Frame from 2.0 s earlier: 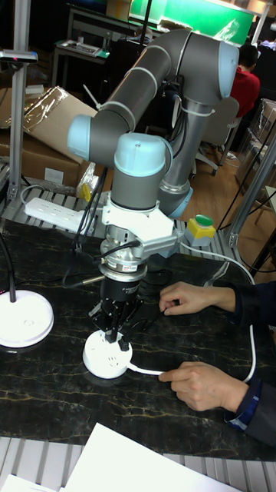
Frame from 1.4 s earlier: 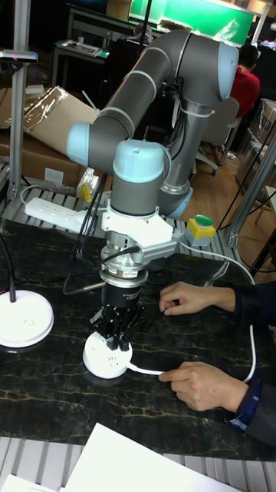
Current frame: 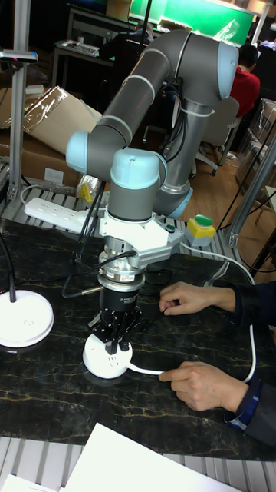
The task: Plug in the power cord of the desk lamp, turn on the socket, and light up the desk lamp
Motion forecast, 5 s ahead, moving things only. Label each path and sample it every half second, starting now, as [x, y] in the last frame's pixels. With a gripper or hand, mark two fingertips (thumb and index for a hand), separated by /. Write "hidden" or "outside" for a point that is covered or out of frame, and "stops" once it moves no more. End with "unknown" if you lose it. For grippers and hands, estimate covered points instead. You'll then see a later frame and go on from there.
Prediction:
white desk lamp: [17, 298] [17, 298] [17, 298] [17, 298] [17, 298] [20, 297] [25, 295] [29, 292] [26, 292] stops
black robot gripper: [108, 351]/[113, 353] [106, 348]/[111, 350] [104, 344]/[108, 346] [91, 338]/[95, 340] [76, 331]/[80, 333] [67, 325]/[71, 328] [63, 321]/[67, 324] [60, 316]/[63, 320] [48, 330]/[52, 333] [37, 335]/[41, 338] [27, 335]/[31, 338]
human hand on the right: [165, 313]/[161, 310] [165, 313]/[161, 310] [165, 313]/[161, 310] [167, 313]/[162, 310] [169, 313]/[162, 309] [139, 312]/[132, 307] [88, 308]/[81, 305] [36, 305]/[31, 302] [36, 305]/[31, 303] [65, 309]/[60, 306] [115, 317]/[107, 313]

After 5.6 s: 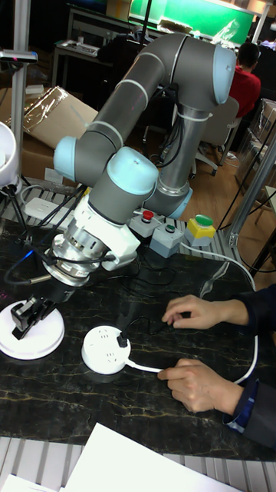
black robot gripper: [15, 335]/[19, 338] [19, 335]/[23, 338] [24, 335]/[28, 338] [50, 328]/[53, 330] [70, 319]/[74, 321] [90, 319]/[94, 320] [104, 325]/[108, 326] [97, 333]/[101, 334] [90, 340]/[94, 341] [79, 342]/[83, 343] [60, 340]/[64, 341]
human hand on the right: [174, 325]/[163, 320] [172, 327]/[162, 322] [170, 328]/[160, 324] [170, 329]/[160, 324] [170, 329]/[160, 325] [170, 330]/[160, 326] [170, 330]/[160, 326] [170, 330]/[160, 327] [170, 330]/[159, 327] stops

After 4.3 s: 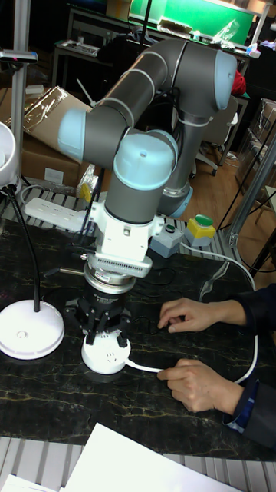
black robot gripper: [87, 343]/[91, 344] [68, 341]/[72, 342] [49, 338]/[52, 339] [29, 335]/[33, 337] [22, 333]/[26, 334] [16, 331]/[19, 332] [17, 333]/[21, 334] [18, 334]/[22, 335] [18, 335]/[22, 336] stops

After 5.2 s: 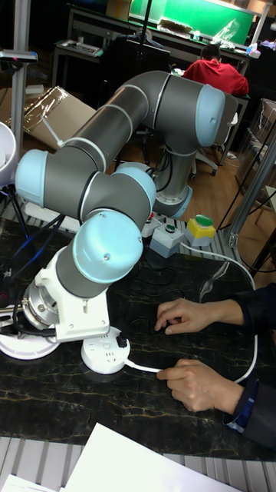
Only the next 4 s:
black robot gripper: [19, 337]/[23, 338] [19, 337]/[23, 338] [19, 336]/[23, 337] [19, 336]/[22, 337] [19, 336]/[22, 337] [22, 336]/[26, 337] [42, 336]/[46, 337] [63, 335]/[67, 336] [86, 332]/[91, 333]

